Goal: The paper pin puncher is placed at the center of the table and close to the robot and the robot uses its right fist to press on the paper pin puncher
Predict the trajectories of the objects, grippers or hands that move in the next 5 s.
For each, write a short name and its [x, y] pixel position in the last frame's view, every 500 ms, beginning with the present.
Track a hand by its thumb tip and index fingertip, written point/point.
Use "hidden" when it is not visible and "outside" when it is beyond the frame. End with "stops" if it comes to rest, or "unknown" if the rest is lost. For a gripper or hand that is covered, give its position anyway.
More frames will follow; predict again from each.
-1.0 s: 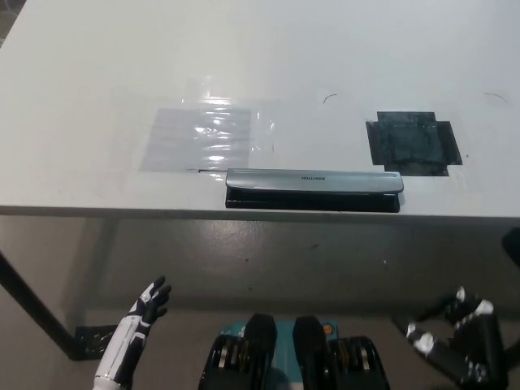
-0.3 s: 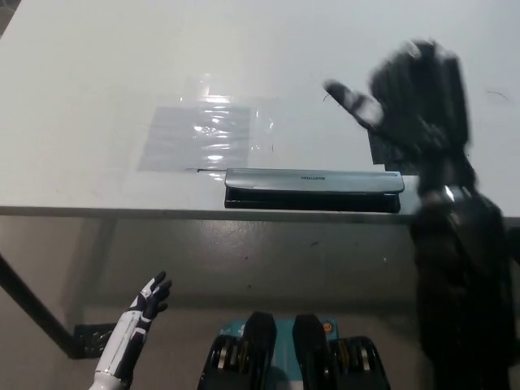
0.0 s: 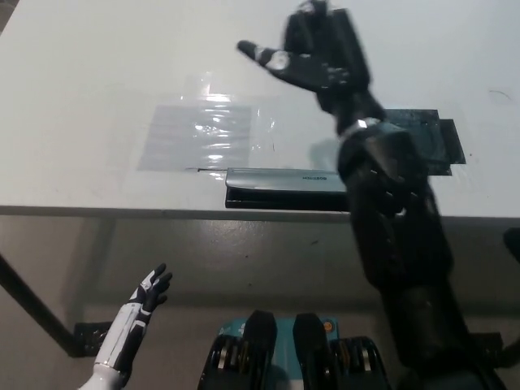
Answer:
left robot hand: [154, 272]/[164, 264] [155, 266]/[166, 258] [153, 266]/[164, 258] [153, 266]/[164, 258] [152, 277]/[162, 270] [152, 292]/[163, 284] [154, 293]/[165, 286] [155, 290]/[165, 283] [155, 275]/[165, 268] [154, 260]/[165, 253] [154, 260]/[165, 253]
right robot hand: [239, 45]/[288, 24] [216, 110]/[235, 92] [249, 136]/[276, 138] [252, 145]/[277, 144] [250, 152]/[273, 148] [248, 154]/[274, 155] [286, 129]/[323, 135] [367, 150]/[407, 156] [411, 253]/[445, 248] [386, 333]/[416, 294] [375, 344]/[422, 274]

